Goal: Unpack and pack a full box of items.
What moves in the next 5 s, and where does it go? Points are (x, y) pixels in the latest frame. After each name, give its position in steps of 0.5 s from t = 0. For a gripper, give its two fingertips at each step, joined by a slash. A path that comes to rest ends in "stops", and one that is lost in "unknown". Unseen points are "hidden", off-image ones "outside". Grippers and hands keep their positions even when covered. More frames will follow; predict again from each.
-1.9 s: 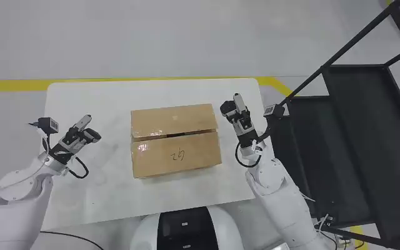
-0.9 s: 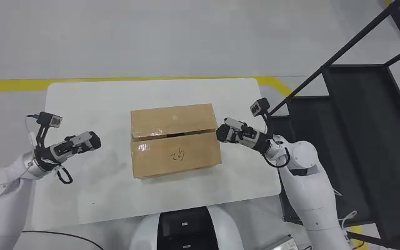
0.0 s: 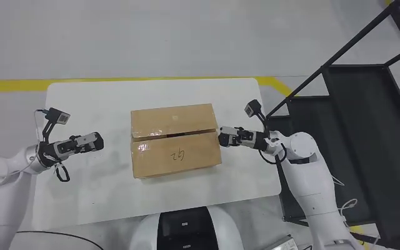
cardboard box: (175, 141) (175, 141) (171, 141) (172, 148) (172, 151) (172, 151) (171, 143) stops
robot's left gripper: (105, 139)/(94, 136) (109, 135)/(98, 133) (116, 134)/(100, 130) (128, 138)/(112, 129) (133, 134)/(115, 119) (134, 113)/(100, 94) (134, 93)/(104, 75) (133, 89)/(104, 71) (132, 78)/(110, 67) (131, 91)/(124, 75) (121, 72)/(97, 58)
robot's right gripper: (222, 129)/(219, 138) (219, 132)/(220, 139) (226, 137)/(214, 143) (215, 168)/(209, 172) (216, 169)/(210, 172) (215, 172)/(211, 176) (212, 181)/(208, 183) (213, 176)/(206, 174) stops

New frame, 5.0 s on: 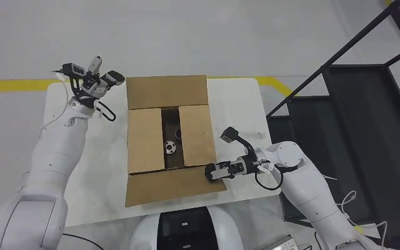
robot's left gripper: (121, 72)/(97, 58) (110, 92)/(70, 78) (112, 100)/(72, 85) (112, 100)/(72, 85) (112, 100)/(72, 85) (112, 100)/(72, 85) (112, 100)/(74, 85) (111, 100)/(73, 85) (103, 95)/(50, 78) (107, 107)/(88, 90) (113, 124)/(103, 104)
robot's right gripper: (213, 176)/(206, 174) (209, 179)/(203, 176) (202, 192)/(204, 190) (204, 179)/(202, 175) (176, 144)/(185, 154) (168, 147)/(178, 156) (158, 152)/(171, 159) (143, 158)/(155, 165) (112, 180)/(123, 177) (102, 180)/(115, 176) (140, 155)/(139, 148)

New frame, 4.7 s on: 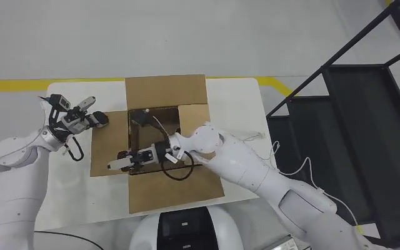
robot's left gripper: (106, 117)/(92, 98) (116, 124)/(106, 104) (117, 103)/(98, 85) (162, 109)/(156, 93) (177, 113)/(180, 102) (189, 109)/(185, 96) (204, 110)/(193, 93) (184, 99)/(173, 85) (178, 117)/(175, 107) (182, 120)/(184, 110) (200, 111)/(194, 99)
robot's right gripper: (110, 167)/(119, 163) (156, 153)/(150, 146) (176, 140)/(168, 140) (213, 132)/(200, 134) (213, 134)/(200, 137) (208, 141)/(196, 145) (194, 154)/(190, 162) (224, 146)/(215, 152) (235, 136)/(227, 145) (228, 141)/(222, 148) (206, 173)/(206, 175)

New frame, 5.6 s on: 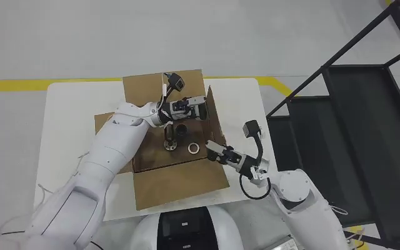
dark metal cylinder: (181, 130) (181, 130) (181, 130) (181, 130) (181, 130) (181, 130) (181, 130) (181, 130) (181, 130) (177, 127) (173, 124)
robot's left gripper: (208, 111)/(203, 98) (176, 110)/(158, 103) (109, 111)/(80, 109) (77, 116)/(47, 108) stops
robot's right gripper: (207, 144)/(209, 151) (238, 126)/(234, 139) (234, 122)/(237, 138) (226, 124)/(233, 138) (183, 140)/(202, 137) (156, 152)/(187, 137) (157, 150)/(188, 134) (160, 140)/(189, 123) (168, 136)/(195, 119) (170, 137)/(189, 125) (165, 129)/(178, 121)

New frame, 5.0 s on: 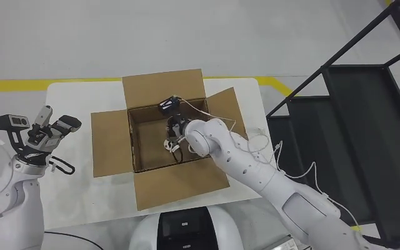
dark metal cylinder: (173, 124) (216, 112) (228, 110) (233, 110) (282, 113) (273, 136) (266, 142) (265, 143) stops
robot's right gripper: (165, 129)/(178, 121) (200, 116)/(216, 109) (215, 115)/(231, 109) (219, 113)/(235, 108) (269, 113)/(284, 112) (258, 141)/(272, 141) (257, 140)/(270, 142) (258, 138)/(270, 140) (252, 136)/(277, 141) (266, 118)/(295, 124) (232, 114)/(262, 110)

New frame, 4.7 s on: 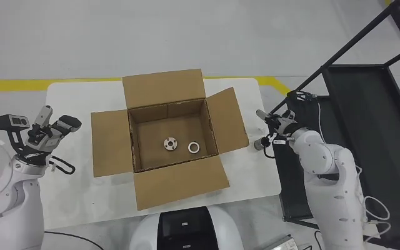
silver metal ring: (194, 147) (194, 147) (194, 147) (194, 147) (194, 147) (194, 147) (194, 147) (193, 150) (193, 153) stops
robot's right gripper: (255, 112)/(285, 116) (231, 114)/(262, 110) (214, 117)/(243, 104) (185, 149)/(197, 114) (186, 151)/(193, 116) (185, 149)/(192, 115) (185, 154)/(188, 120) (192, 149)/(194, 126) (192, 147)/(193, 136) (190, 147)/(191, 132) (195, 158)/(193, 132)

